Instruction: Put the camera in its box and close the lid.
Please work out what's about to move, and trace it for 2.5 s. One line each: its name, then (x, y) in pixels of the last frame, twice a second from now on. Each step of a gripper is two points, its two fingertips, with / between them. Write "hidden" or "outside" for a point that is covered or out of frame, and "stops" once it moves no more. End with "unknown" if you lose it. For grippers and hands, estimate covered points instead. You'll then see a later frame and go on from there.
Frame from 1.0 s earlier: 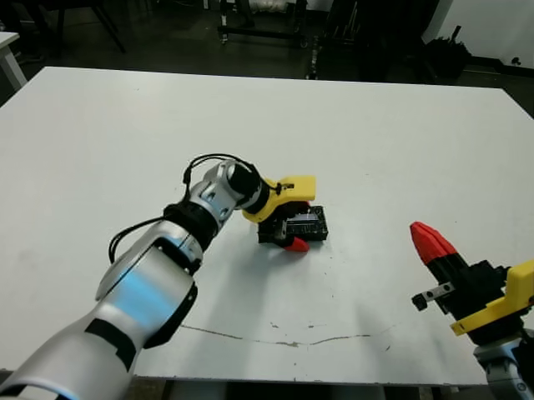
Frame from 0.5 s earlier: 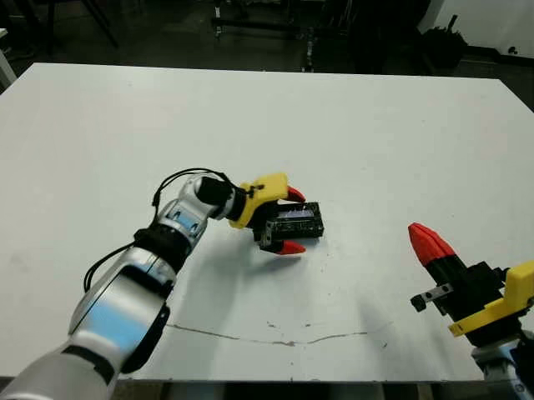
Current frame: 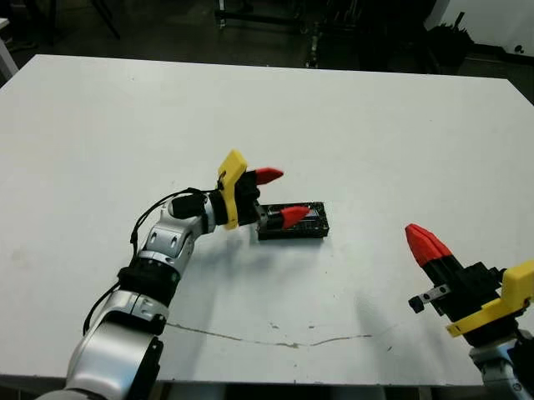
left gripper: (284, 173)/(310, 210) (268, 146)/(302, 166) (271, 153)/(301, 163) (305, 185)/(314, 191) (312, 194)/(315, 197) (224, 150)/(228, 152)
right gripper: (406, 227)/(411, 223) (406, 227)/(411, 223) (406, 227)/(411, 223) (406, 227)/(411, 223) (405, 226)/(410, 222) (418, 214)/(424, 211)

